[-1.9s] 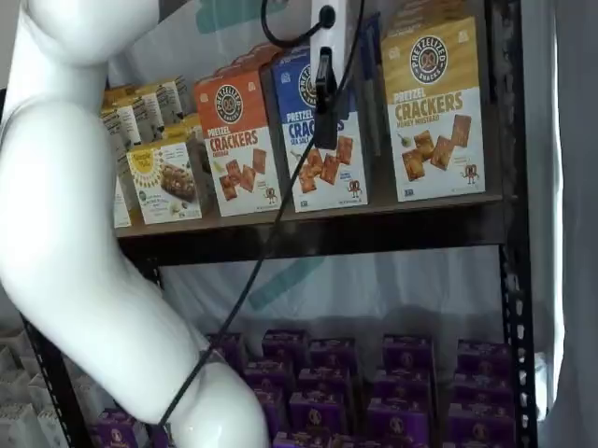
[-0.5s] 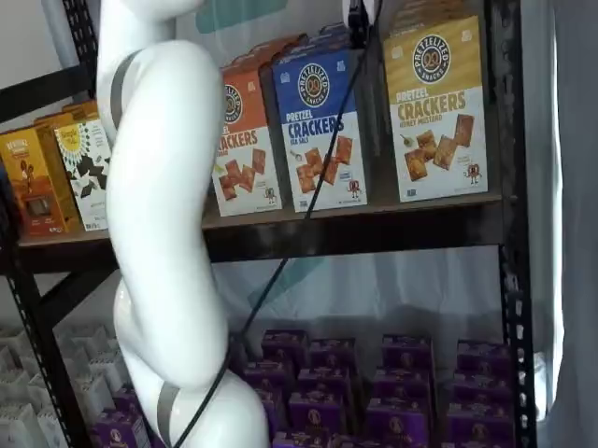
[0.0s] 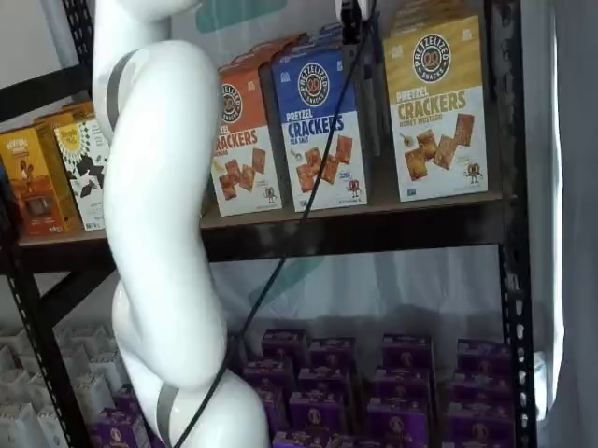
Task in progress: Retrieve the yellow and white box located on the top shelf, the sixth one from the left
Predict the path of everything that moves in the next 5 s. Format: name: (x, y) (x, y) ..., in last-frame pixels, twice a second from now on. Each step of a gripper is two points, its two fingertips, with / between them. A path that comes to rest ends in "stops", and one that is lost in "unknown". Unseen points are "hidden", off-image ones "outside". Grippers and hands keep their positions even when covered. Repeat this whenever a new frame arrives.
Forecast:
black two-finger gripper: (351, 43)/(361, 49) (347, 39)/(358, 44) (352, 35)/(362, 41) (364, 31)/(374, 38) (366, 28)/(376, 35) (362, 34)/(373, 39) (359, 41)/(371, 44) (372, 47)/(382, 50) (388, 51)/(396, 54) (399, 51)/(406, 54) (405, 49)/(411, 54)

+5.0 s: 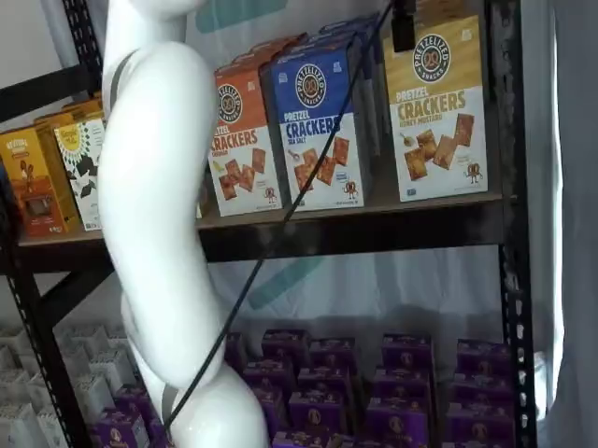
yellow and white cracker box: (435, 109) (435, 109) (435, 109) (435, 109) (435, 110) (435, 111) (434, 112) (432, 111) (431, 108) (427, 104) (410, 108)
black two-finger gripper: (405, 49)/(411, 54) (401, 60)/(408, 63) (405, 68)/(411, 71) (406, 75)/(412, 76) (405, 74)/(410, 74) (405, 69)/(409, 70) (403, 64)/(407, 66) (400, 62)/(404, 64) (399, 57)/(404, 60) (393, 49)/(398, 51) (377, 50)/(382, 53)

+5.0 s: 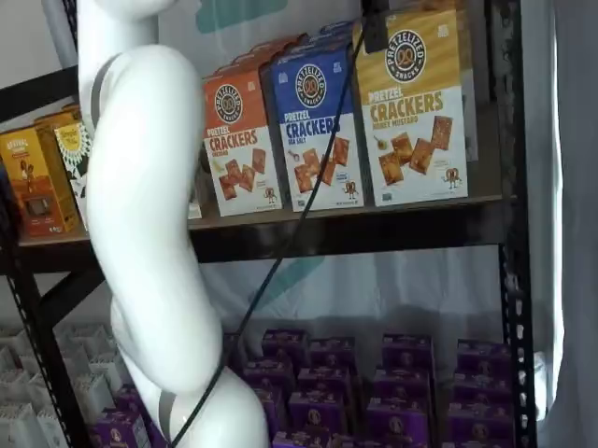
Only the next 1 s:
yellow and white cracker box: (410, 108) (403, 109) (393, 119)
black two-finger gripper: (377, 50)/(382, 53) (365, 51)/(372, 54) (354, 58)/(361, 60)

